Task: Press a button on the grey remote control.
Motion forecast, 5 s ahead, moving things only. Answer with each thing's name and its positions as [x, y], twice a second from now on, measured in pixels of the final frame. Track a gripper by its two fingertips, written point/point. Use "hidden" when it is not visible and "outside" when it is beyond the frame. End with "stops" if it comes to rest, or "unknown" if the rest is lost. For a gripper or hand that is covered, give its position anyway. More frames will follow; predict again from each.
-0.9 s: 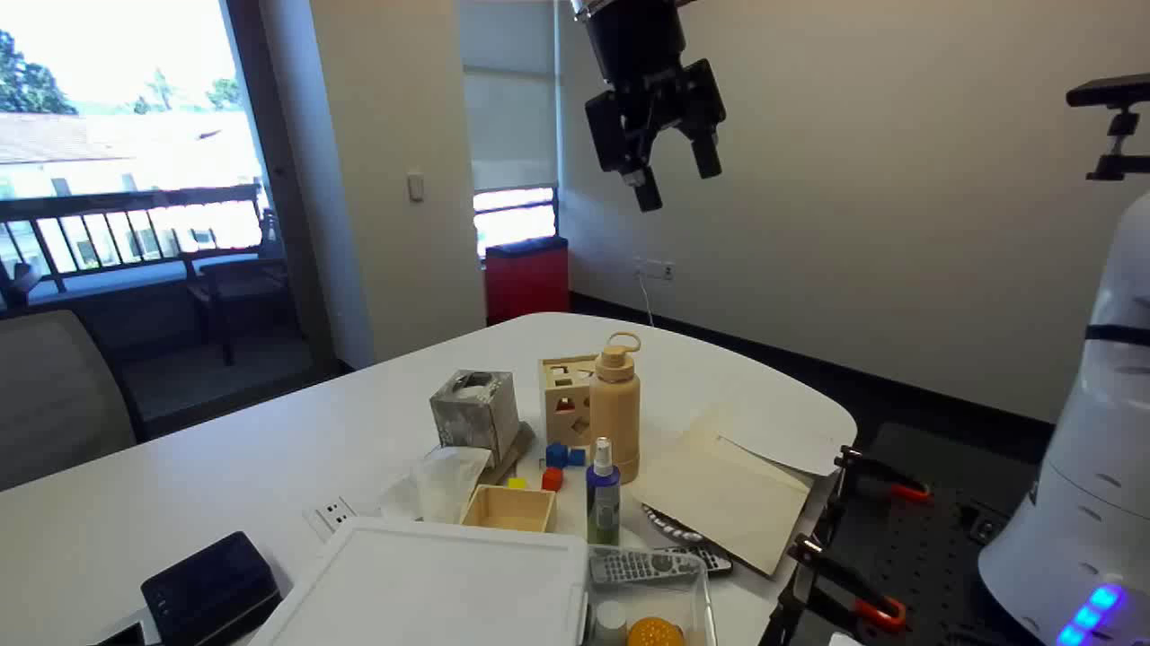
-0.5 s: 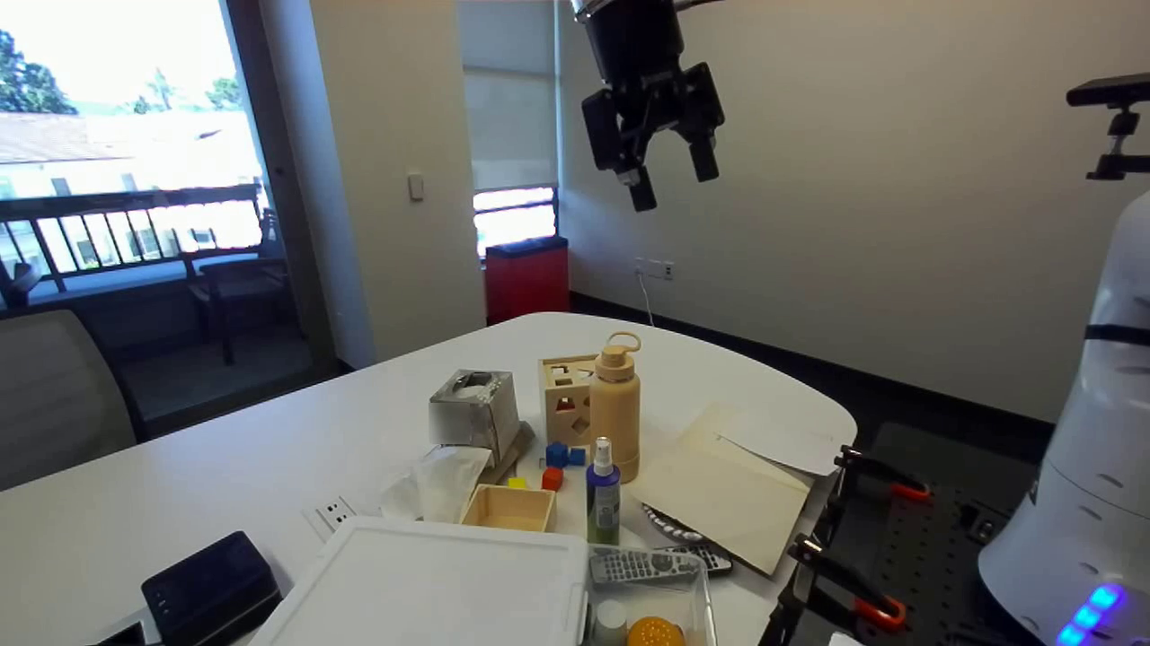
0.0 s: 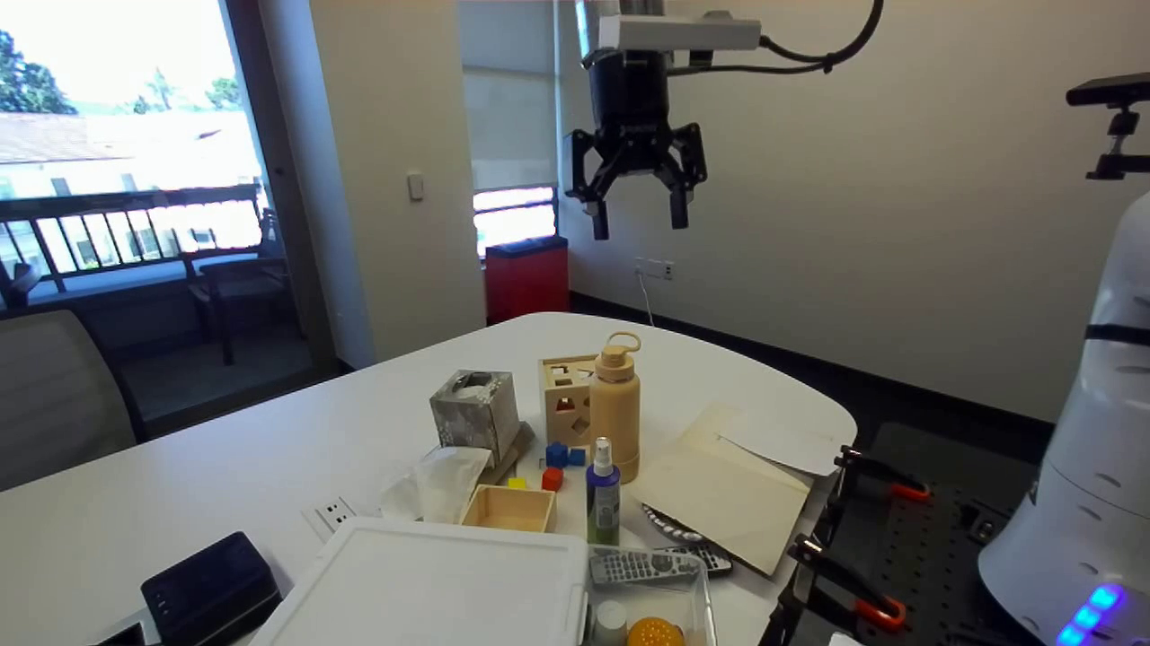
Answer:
gripper: [674, 230]/[603, 239] [670, 310]/[601, 309] [695, 379]/[626, 375] [683, 438]/[648, 436] [672, 475]/[672, 475] [670, 512]/[669, 512] [673, 536]/[672, 536] [668, 558]/[668, 558] stops

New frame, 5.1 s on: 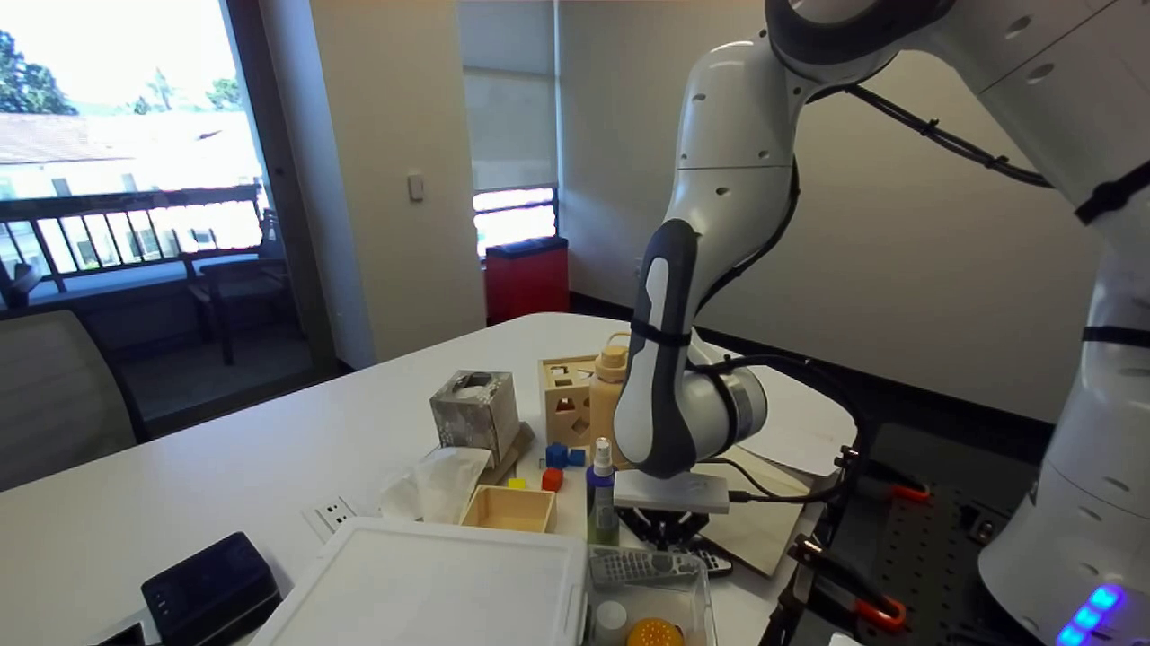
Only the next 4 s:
gripper: [663, 559]/[662, 559] [662, 559]/[662, 559] [663, 559]/[662, 559] [664, 566]/[663, 566] [661, 559]/[660, 558] [657, 526]/[657, 526] [655, 466]/[654, 466] [651, 376]/[647, 376] [646, 295]/[599, 298]

